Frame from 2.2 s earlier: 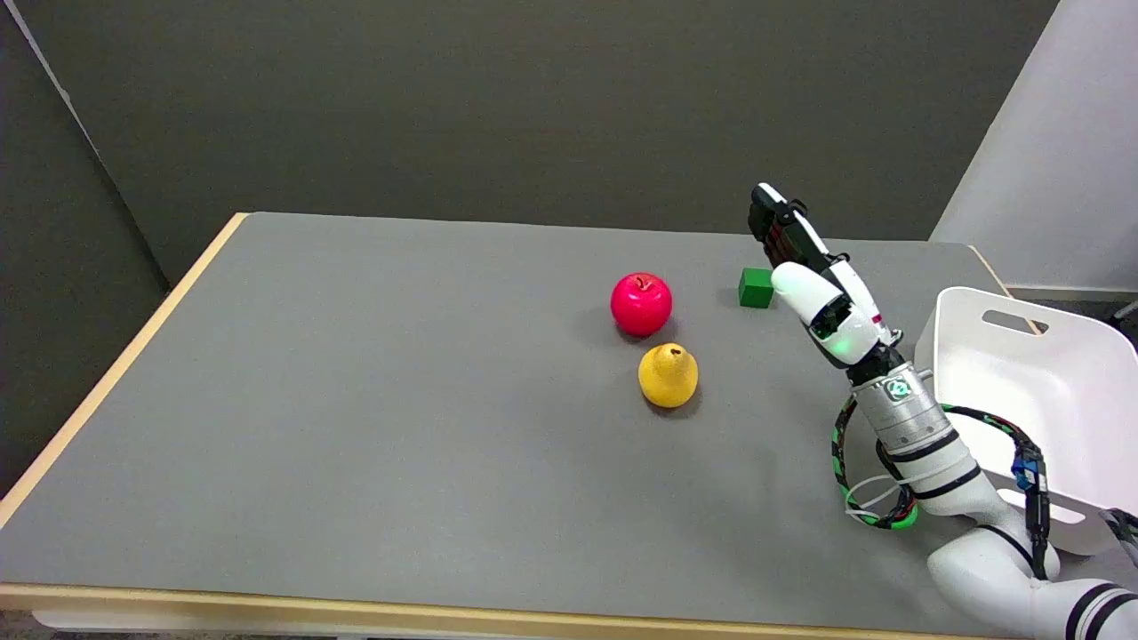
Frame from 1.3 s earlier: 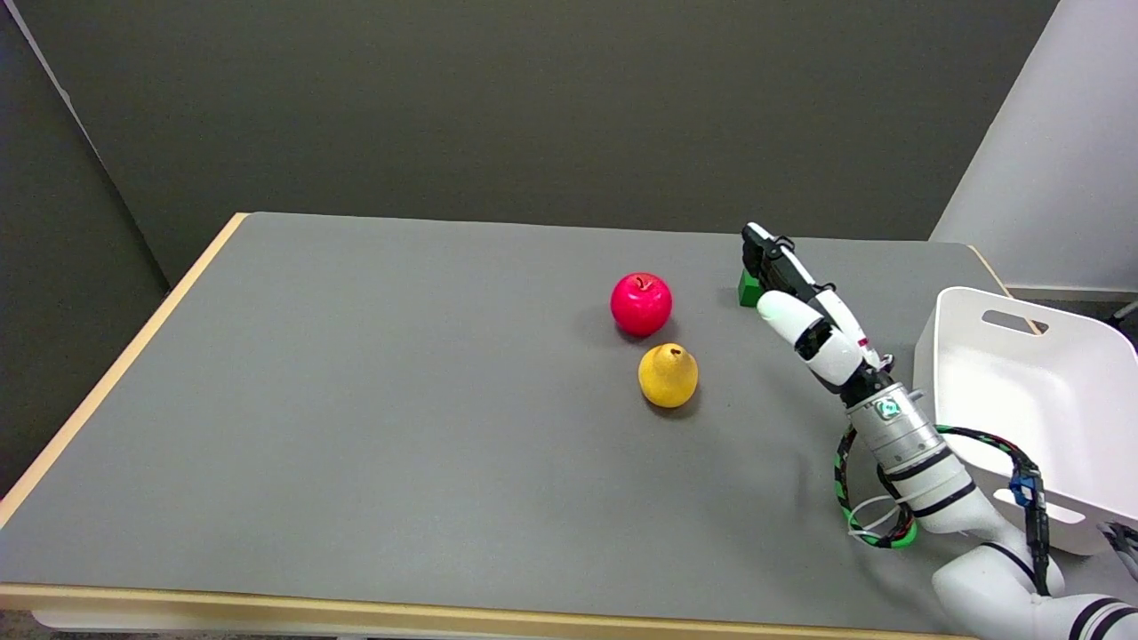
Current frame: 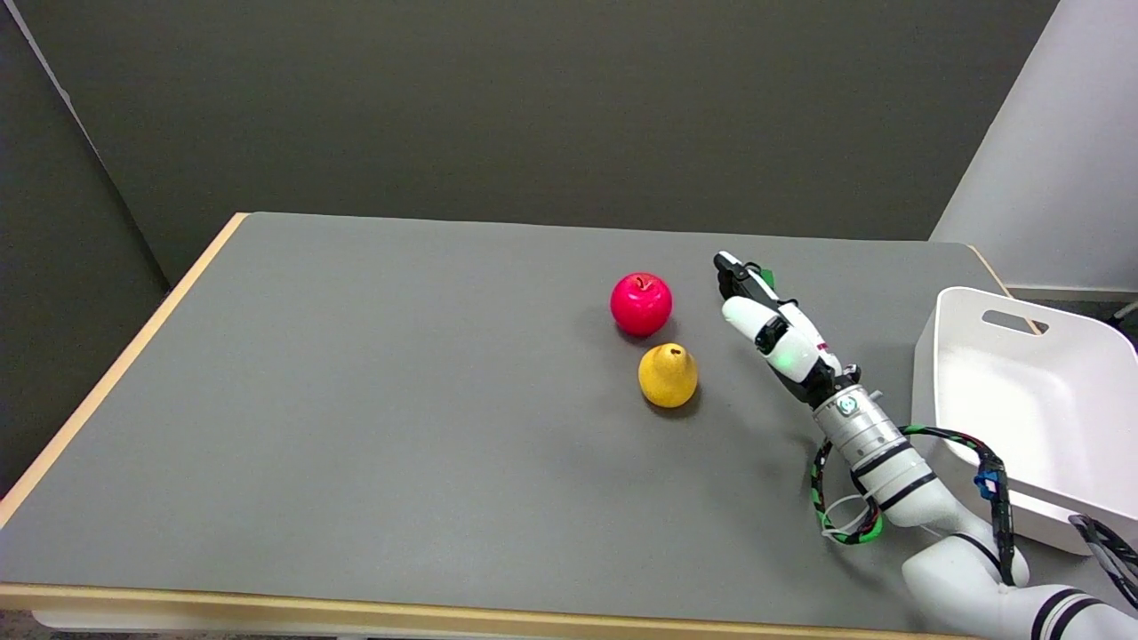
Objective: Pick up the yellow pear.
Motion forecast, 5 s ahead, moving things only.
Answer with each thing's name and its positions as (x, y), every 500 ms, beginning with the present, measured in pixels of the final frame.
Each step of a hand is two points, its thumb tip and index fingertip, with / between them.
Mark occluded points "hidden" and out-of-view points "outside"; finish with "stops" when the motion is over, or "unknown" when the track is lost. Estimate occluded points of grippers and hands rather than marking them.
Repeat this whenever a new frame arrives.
white robot hand: (725, 308)/(718, 254) (723, 303)/(714, 256) (724, 315)/(712, 272) (714, 330)/(701, 290) (699, 338)/(688, 299) (686, 331)/(677, 297) (675, 331)/(666, 298) (664, 331)/(654, 298) (655, 336)/(644, 301) (650, 345)/(637, 306) (646, 348)/(627, 314)

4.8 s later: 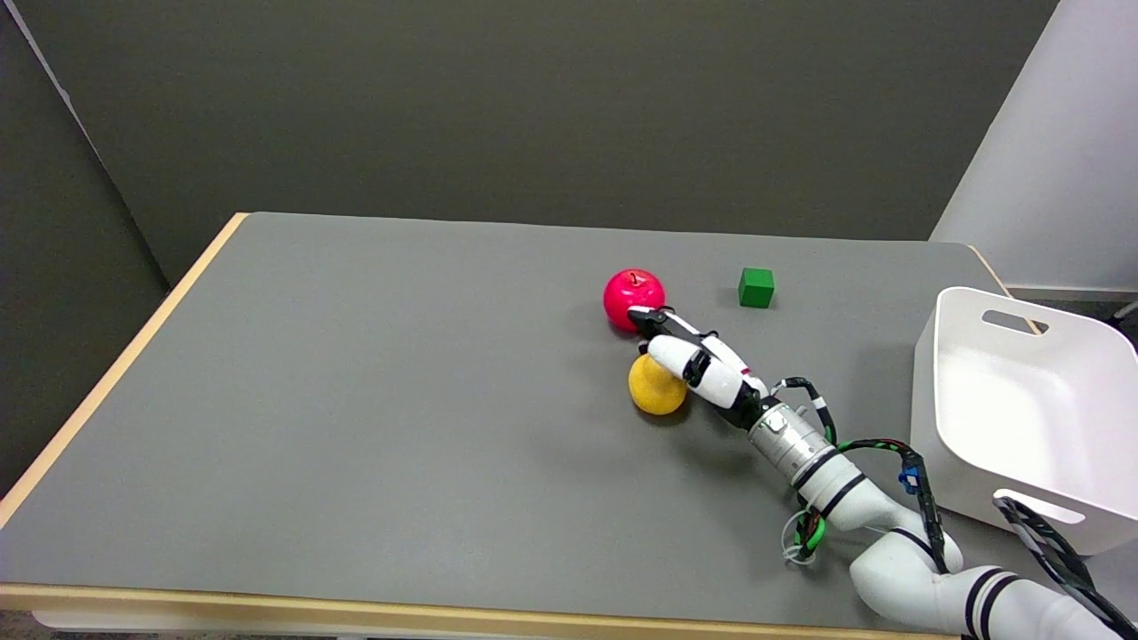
yellow pear: (658, 384) (651, 388) (651, 386) (651, 386) (652, 388) (658, 389) (668, 379) (677, 361) (708, 319) (727, 302) (701, 326)
white robot hand: (649, 345)/(631, 309) (642, 354)/(621, 320) (627, 377)/(613, 323) (624, 387)/(610, 338) (615, 390)/(621, 356) (613, 382)/(629, 364) (622, 364)/(628, 345) (630, 343)/(633, 324) (658, 298)/(659, 281) (708, 234)/(707, 216) (737, 194)/(735, 177)

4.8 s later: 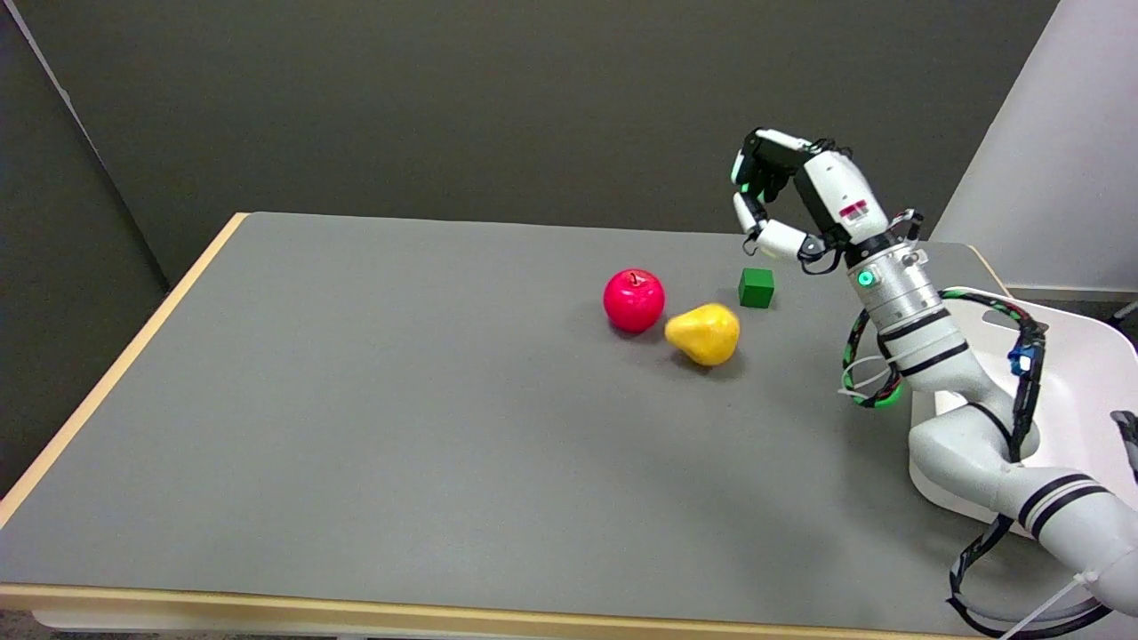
yellow pear: (704, 334) (695, 315) (699, 312) (702, 312) (704, 313) (703, 313) (702, 313) (701, 313) (700, 314) (696, 319) (686, 318)
white robot hand: (736, 197)/(734, 180) (738, 188)/(736, 174) (698, 238)/(699, 174) (675, 278)/(676, 197) (670, 306)/(670, 234) (674, 313)/(675, 247) (679, 321)/(681, 260) (679, 328)/(681, 270) (680, 336)/(680, 278) (683, 344)/(673, 284) (669, 347)/(675, 286)

